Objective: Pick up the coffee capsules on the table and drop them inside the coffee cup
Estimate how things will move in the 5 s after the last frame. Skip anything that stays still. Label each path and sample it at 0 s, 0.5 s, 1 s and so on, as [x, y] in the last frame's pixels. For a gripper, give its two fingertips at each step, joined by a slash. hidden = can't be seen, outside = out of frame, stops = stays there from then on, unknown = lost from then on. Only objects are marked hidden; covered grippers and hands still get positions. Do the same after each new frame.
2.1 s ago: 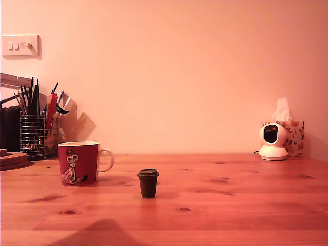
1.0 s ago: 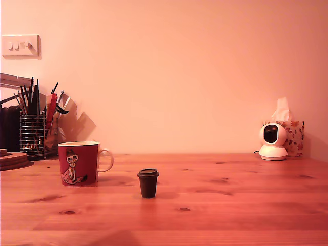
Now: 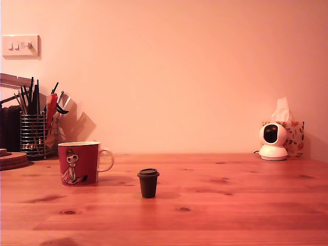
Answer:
gripper: outside [5, 89]/[4, 84] [24, 114]/[24, 102] [36, 117]/[41, 110] [41, 125]/[54, 118] [47, 135]/[61, 132] [66, 152]/[80, 152] [83, 170]/[98, 173] [97, 181]/[111, 186] [109, 176]/[124, 181] [129, 180]/[144, 185]

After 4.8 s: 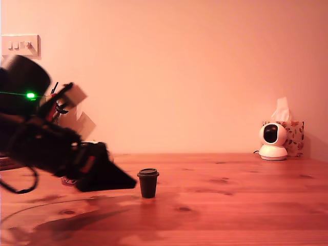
dark green coffee capsule: [148, 183] [148, 183] [148, 183] [148, 183] [148, 183] [147, 181] [146, 178] [145, 166] [137, 145] [110, 131] [86, 129]
gripper: [119, 180]/[135, 185] [137, 185]/[153, 189] [142, 185]/[158, 189] [144, 187]/[161, 191] [149, 183]/[166, 187] [150, 184]/[163, 187] [153, 185]/[160, 187] [153, 183]/[159, 184] [144, 150]/[151, 149] [111, 131]/[120, 130] [85, 143]/[95, 142]

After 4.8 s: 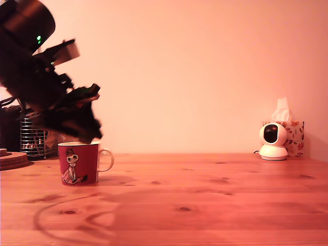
dark green coffee capsule: [89, 131] [80, 125] [70, 118] [66, 115] [65, 114] [69, 117] [71, 121] [75, 124] [81, 125] hidden hidden
gripper: [92, 138]/[101, 136] [72, 130]/[83, 129] [68, 124]/[79, 122] [65, 124]/[76, 123] [65, 118]/[76, 116] [64, 119]/[75, 118] [72, 128]/[82, 127] [73, 130]/[83, 129] [80, 136]/[89, 135] [81, 139]/[90, 138] [74, 141]/[97, 139]

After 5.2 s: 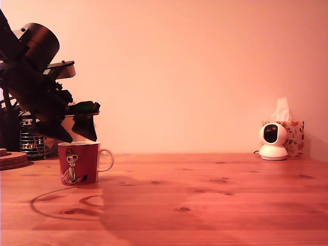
brown coffee capsule: hidden hidden hidden hidden hidden hidden hidden hidden [122, 199] [127, 191] [127, 191]
gripper: [73, 141]/[96, 139] [75, 128]/[83, 128] [89, 127]/[89, 127] [73, 112]/[73, 112] [39, 107]/[39, 107] [9, 88]/[9, 88] outside outside outside outside outside

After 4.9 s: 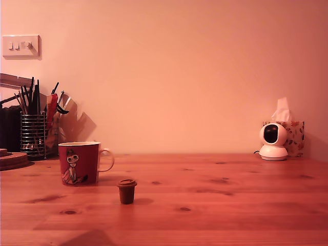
gripper: outside outside outside outside outside outside outside/[8, 98] [16, 131]/[21, 132] [47, 139]/[51, 142] [56, 151]/[63, 155] [69, 169]/[76, 173]

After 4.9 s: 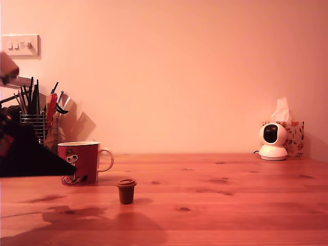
brown coffee capsule: [127, 191] [127, 191] [127, 191] [127, 191] [127, 191] [127, 191] [133, 190] [137, 189] stops
gripper: [67, 166]/[74, 170] [74, 180]/[82, 184] [85, 199]/[93, 204] [88, 198]/[96, 203] [99, 195]/[107, 200] [106, 193]/[115, 198] [119, 185]/[128, 189] [124, 192]/[132, 196] [136, 193]/[144, 198] [145, 192]/[153, 198] [144, 194]/[151, 199]

